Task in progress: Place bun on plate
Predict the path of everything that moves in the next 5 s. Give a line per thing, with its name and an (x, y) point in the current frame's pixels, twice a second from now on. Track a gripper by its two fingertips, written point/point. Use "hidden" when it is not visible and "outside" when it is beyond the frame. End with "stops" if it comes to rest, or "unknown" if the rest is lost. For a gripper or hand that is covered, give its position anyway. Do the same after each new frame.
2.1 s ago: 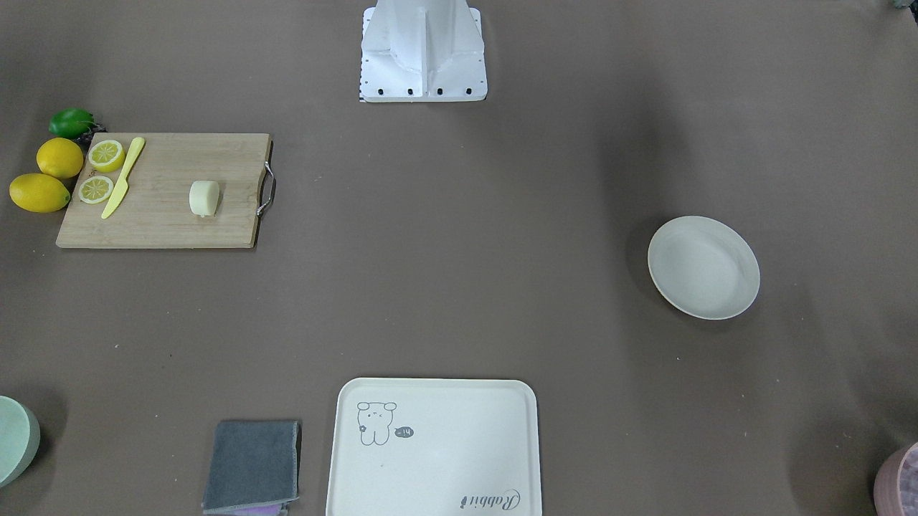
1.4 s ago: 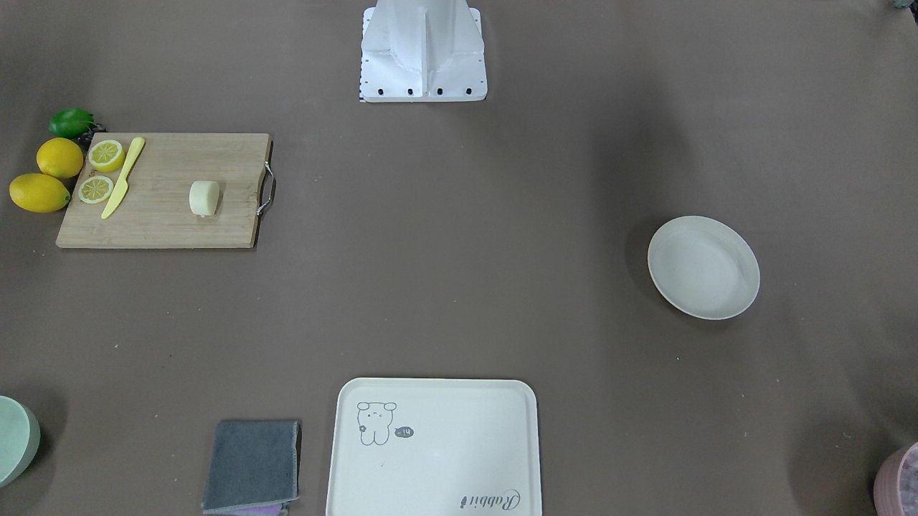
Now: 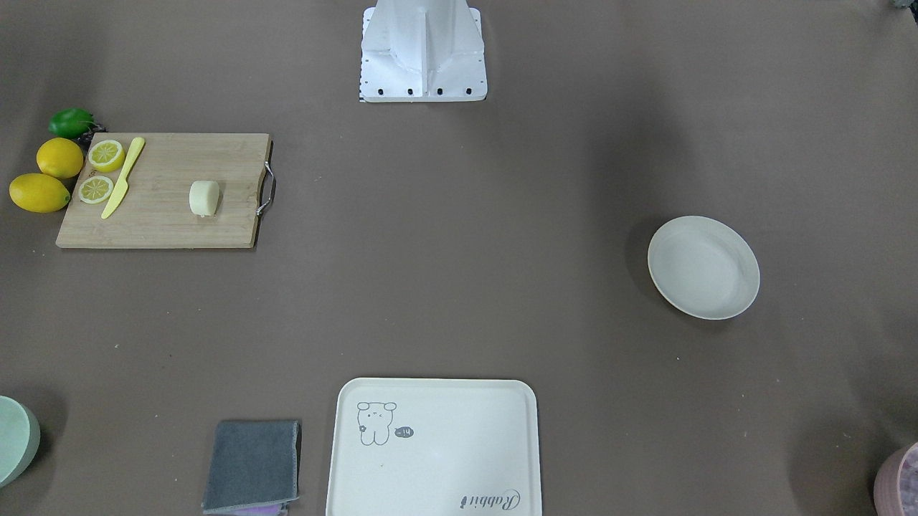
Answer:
round white plate: (703, 268) (703, 268) (703, 268) (703, 268) (703, 268) (703, 268) (676, 267) (623, 265) (570, 262) (505, 249) (440, 235)
robot's left gripper: outside outside outside/(907, 151) (896, 209)/(848, 198) (816, 243)/(773, 233) (777, 262)/(737, 253) (754, 265)/(729, 260) (727, 264)/(725, 263) (626, 258)/(624, 258) (520, 233)/(518, 233) (470, 220)/(468, 220)
robot's right gripper: outside outside outside outside outside outside outside outside outside (83, 160)/(37, 179) (187, 174)/(136, 189)

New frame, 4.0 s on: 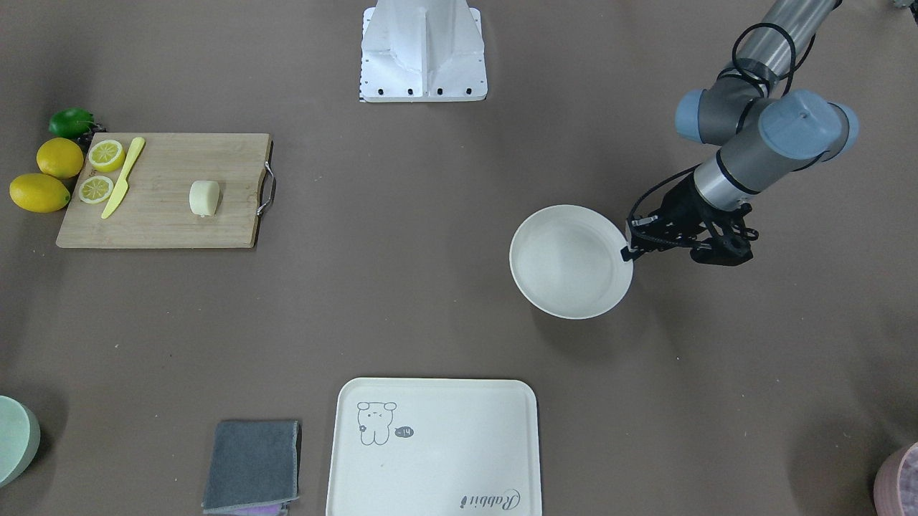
round white plate: (571, 262) (506, 249) (441, 236) (410, 230) stops
pale steamed bun: (204, 198) (204, 198) (204, 198) (204, 198) (204, 198) (210, 199) (224, 204) hidden hidden hidden (415, 238)
robot's left gripper: (628, 258)/(626, 258) (522, 233)/(520, 233) (471, 220)/(468, 220) (464, 222)/(462, 222) (465, 223)/(462, 223) (482, 225)/(451, 226) (499, 221)/(455, 221) (568, 208)/(524, 205) (624, 199)/(580, 197) (638, 200)/(595, 200) (635, 197)/(593, 197)
robot's right gripper: outside (80, 160)/(34, 179) (186, 174)/(134, 189) (222, 183)/(172, 194) (229, 198)/(182, 207) (220, 204)/(202, 208) (248, 211)/(243, 212) (355, 229)/(349, 231) (412, 246)/(403, 248) (425, 245)/(400, 249) (431, 243)/(390, 250)

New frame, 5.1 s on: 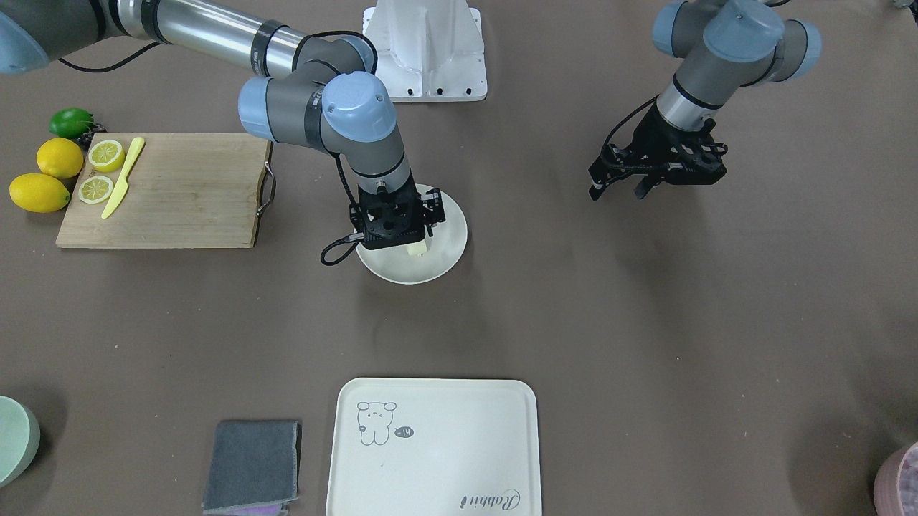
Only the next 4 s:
robot's left gripper: (635, 197)/(593, 197) (683, 196)/(642, 198) (828, 213)/(781, 206) outside/(913, 212) outside outside outside outside outside
robot's right gripper: (432, 243)/(387, 250) (347, 233)/(297, 241) (145, 224)/(85, 243) outside outside outside outside outside outside

